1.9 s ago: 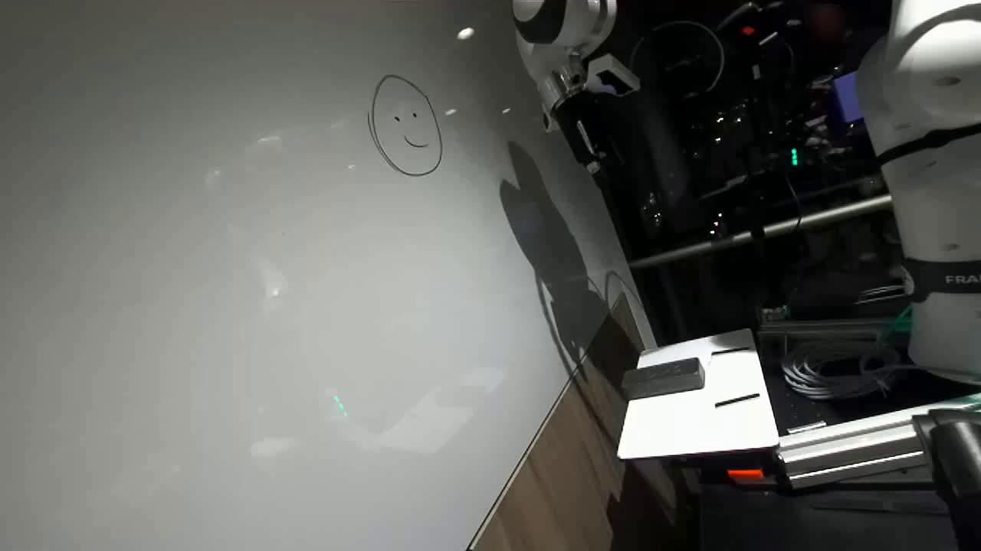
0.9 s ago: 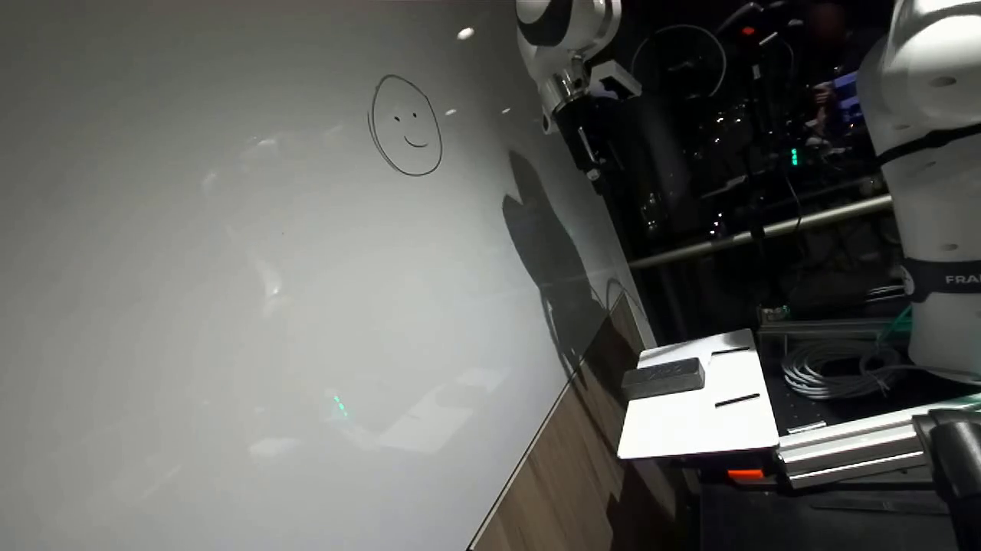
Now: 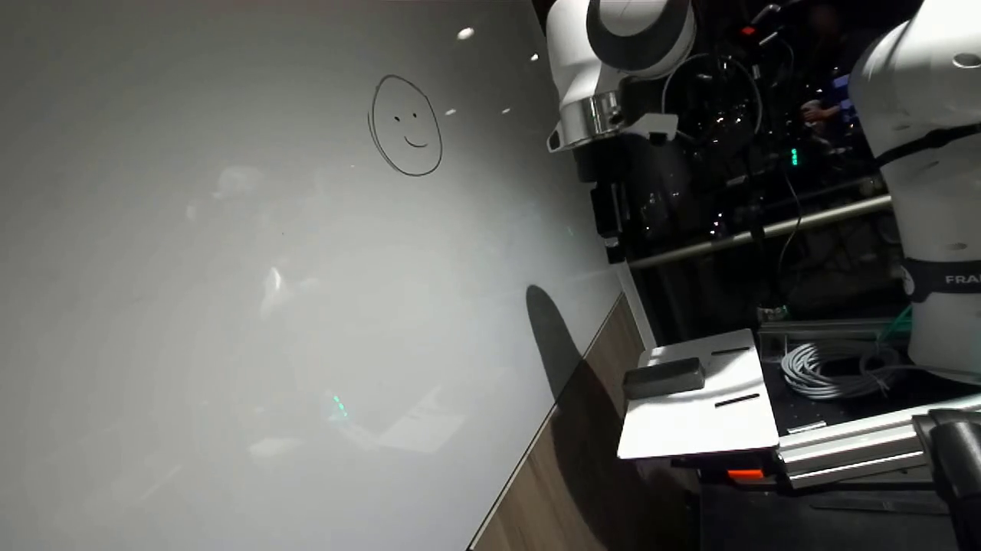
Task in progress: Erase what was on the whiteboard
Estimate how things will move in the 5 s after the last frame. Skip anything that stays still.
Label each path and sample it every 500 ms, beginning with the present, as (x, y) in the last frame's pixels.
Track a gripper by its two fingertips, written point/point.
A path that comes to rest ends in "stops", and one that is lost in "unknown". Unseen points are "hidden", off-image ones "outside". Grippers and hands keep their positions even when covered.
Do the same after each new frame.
dark grey whiteboard eraser: (664, 378) (664, 378) (664, 378) (664, 378) (664, 378) (664, 378) (664, 378) (664, 377) (654, 368) (635, 352) (598, 324)
gripper: (622, 250)/(617, 263) (625, 302)/(622, 328) (665, 330)/(663, 360) (659, 338)/(657, 367) (659, 351)/(658, 381) (652, 353)/(654, 383) (649, 353)/(650, 382) (650, 359)/(651, 387) (655, 368)/(655, 385) (642, 361)/(642, 379) (593, 317)/(588, 331)

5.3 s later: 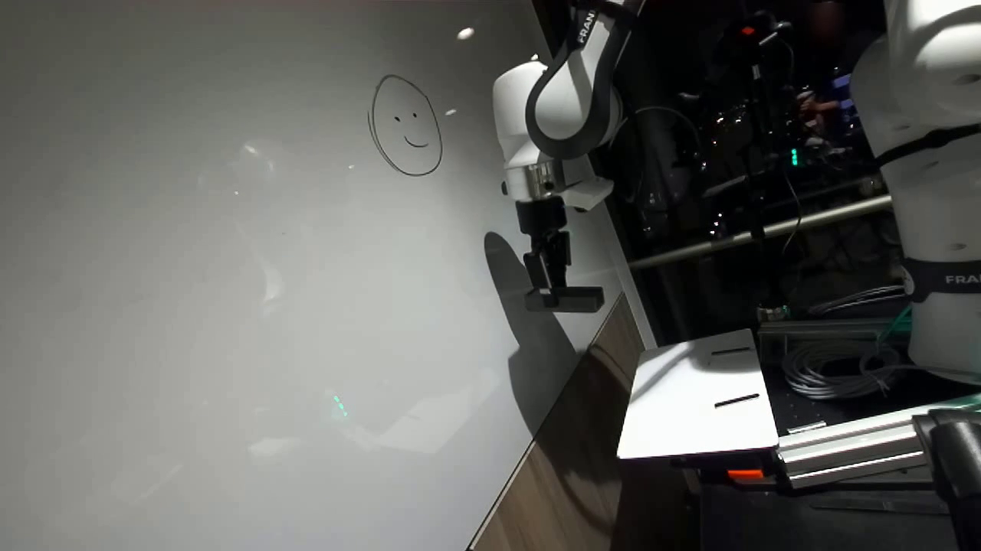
dark grey whiteboard eraser: (564, 300) (517, 254) (520, 211) (507, 173) (476, 147) (452, 151) (447, 174) (450, 185) stops
gripper: (559, 293)/(551, 305) (513, 248)/(501, 257) (517, 208)/(504, 214) (509, 172)/(494, 174) (475, 143)/(458, 142) (454, 146)/(435, 145) (449, 173)/(430, 175) (452, 188)/(433, 191) stops

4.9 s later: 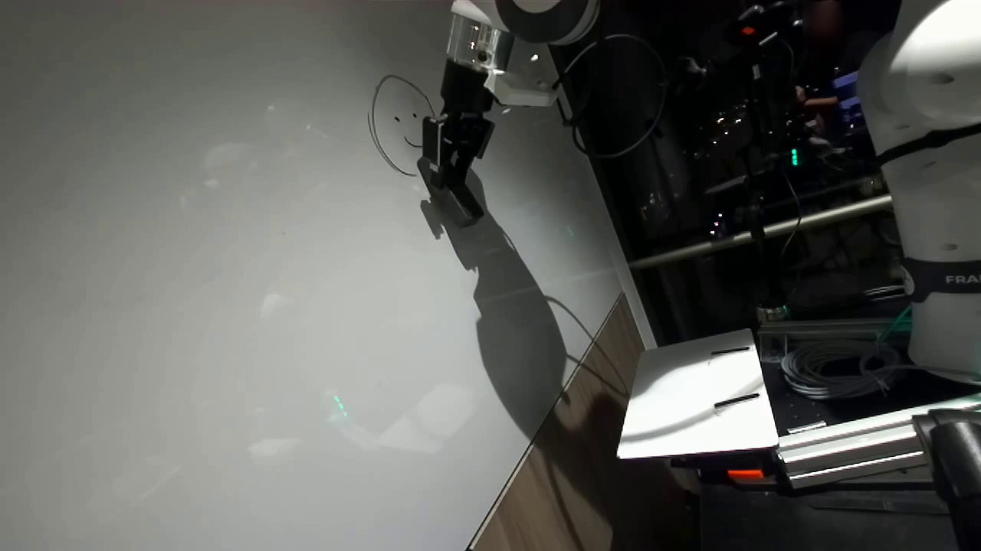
dark grey whiteboard eraser: (451, 191) (445, 193) (439, 176) (436, 155) (436, 132) (438, 116) (451, 128) (450, 134) (425, 139) (388, 145) (384, 149)
gripper: (456, 181)/(437, 186) (453, 182)/(433, 187) (447, 166)/(427, 170) (440, 130)/(420, 134) (441, 105)/(420, 108) (446, 106)/(426, 109) (460, 122)/(441, 126) (461, 124)/(442, 128) (440, 131)/(418, 133) (394, 135)/(367, 133) (370, 138)/(341, 135)

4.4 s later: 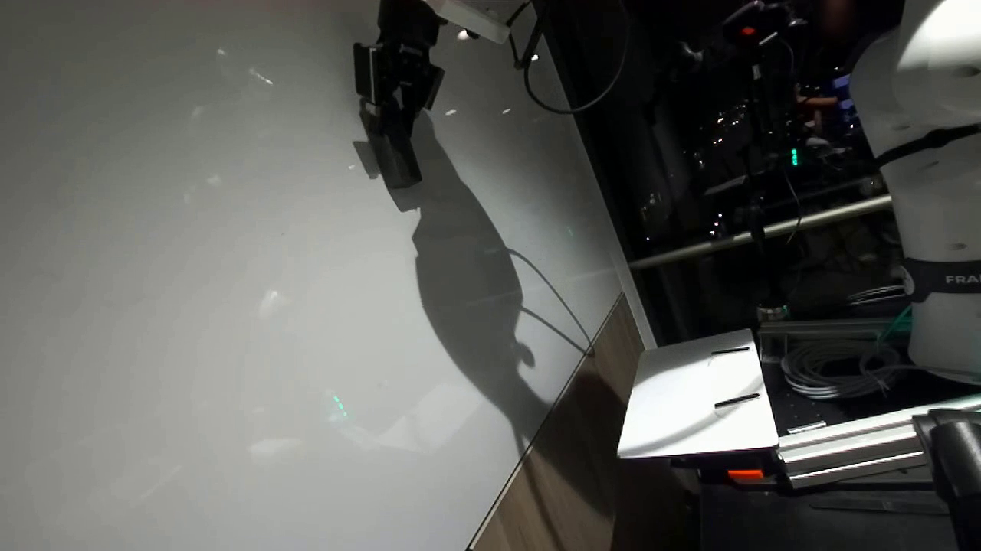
dark grey whiteboard eraser: (389, 144) (385, 148) (380, 153) (383, 157) (401, 158) (420, 160) (434, 157) (438, 135) (426, 105) (399, 89) (372, 92)
gripper: (403, 135)/(378, 134) (370, 136)/(340, 132) (380, 146)/(352, 145) (396, 150)/(370, 150) (414, 151)/(390, 153) (430, 151)/(407, 154) (442, 148)/(421, 152) (447, 127)/(426, 130) (439, 98)/(417, 99) (409, 80)/(384, 78) (387, 84)/(360, 81)

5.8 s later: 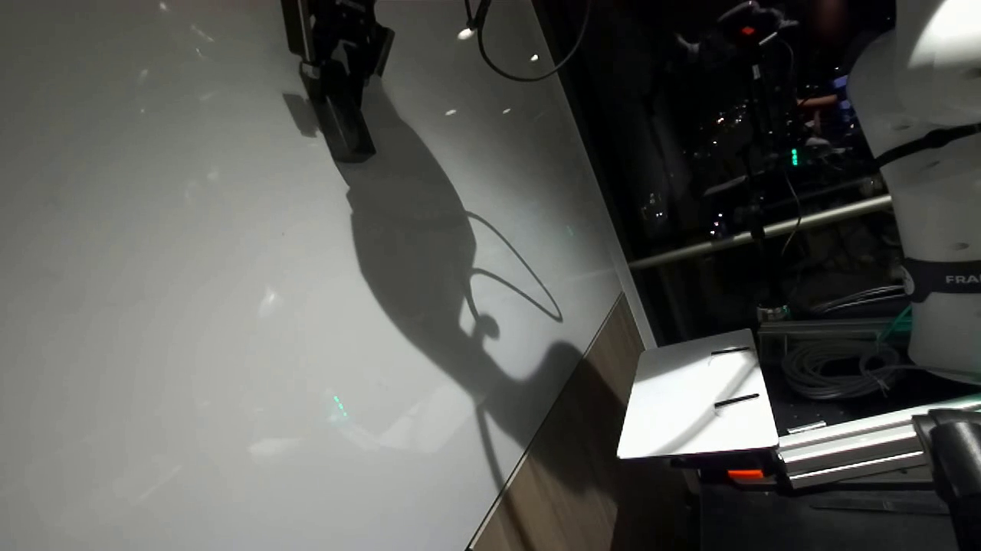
dark grey whiteboard eraser: (337, 112) (405, 171) (472, 230) (538, 244) (601, 262) (649, 299) (662, 329) (667, 348) (663, 352) (658, 354) (653, 355)
gripper: (353, 106)/(321, 102) (410, 184)/(386, 189) (474, 216)/(457, 226) (538, 216)/(526, 228) (602, 245)/(595, 260) (642, 280)/(640, 297) (652, 317)/(654, 337) (654, 332)/(656, 352) (652, 340)/(653, 360) (649, 344)/(649, 364) (646, 344)/(646, 364)

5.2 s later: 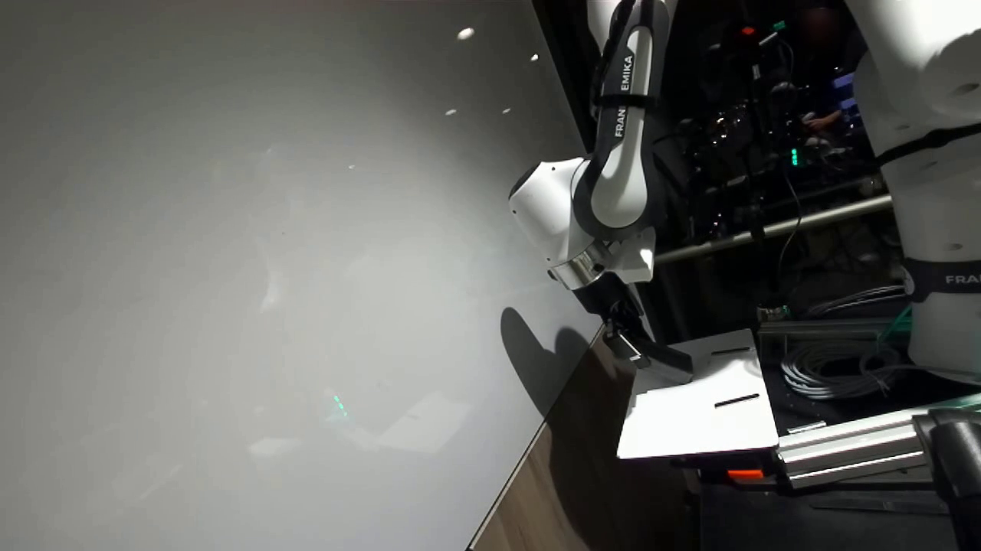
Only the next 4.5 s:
dark grey whiteboard eraser: (651, 355) (660, 353) (677, 361) (657, 353) (653, 353) (658, 355) (656, 354) (658, 362) stops
gripper: (645, 344)/(644, 364) (655, 340)/(654, 360) (668, 346)/(669, 368) (652, 341)/(651, 361) (648, 341)/(646, 362) (654, 344)/(652, 366) (652, 336)/(647, 370) stops

